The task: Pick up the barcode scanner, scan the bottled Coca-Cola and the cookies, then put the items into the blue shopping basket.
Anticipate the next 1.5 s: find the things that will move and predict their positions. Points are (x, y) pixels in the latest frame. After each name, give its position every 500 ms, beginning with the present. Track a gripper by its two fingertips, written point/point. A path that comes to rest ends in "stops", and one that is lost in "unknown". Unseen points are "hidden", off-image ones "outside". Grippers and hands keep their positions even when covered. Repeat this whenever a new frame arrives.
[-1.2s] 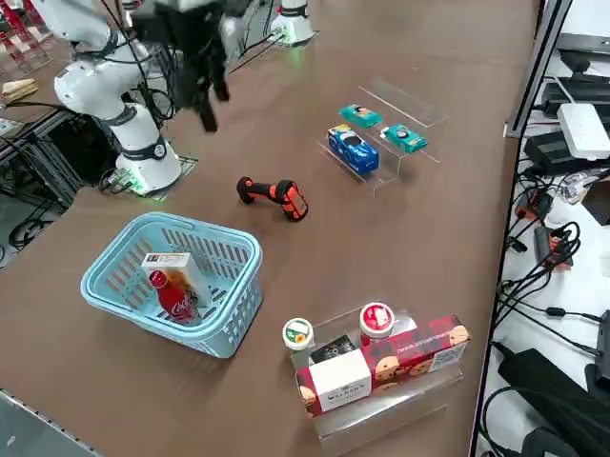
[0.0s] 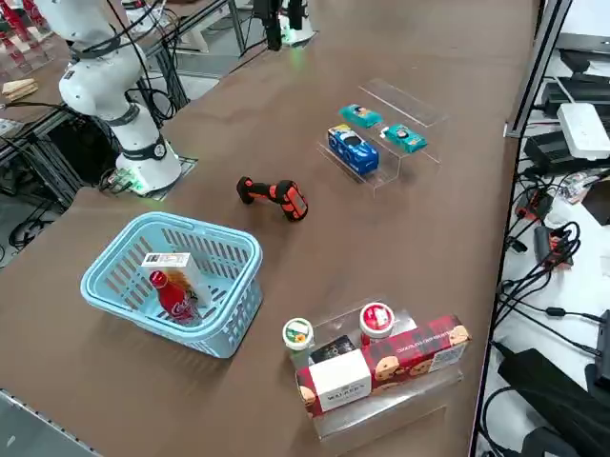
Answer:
gripper: (275, 48)/(297, 28) (283, 37)/(304, 18) (295, 36)/(315, 17) (296, 46)/(318, 27)

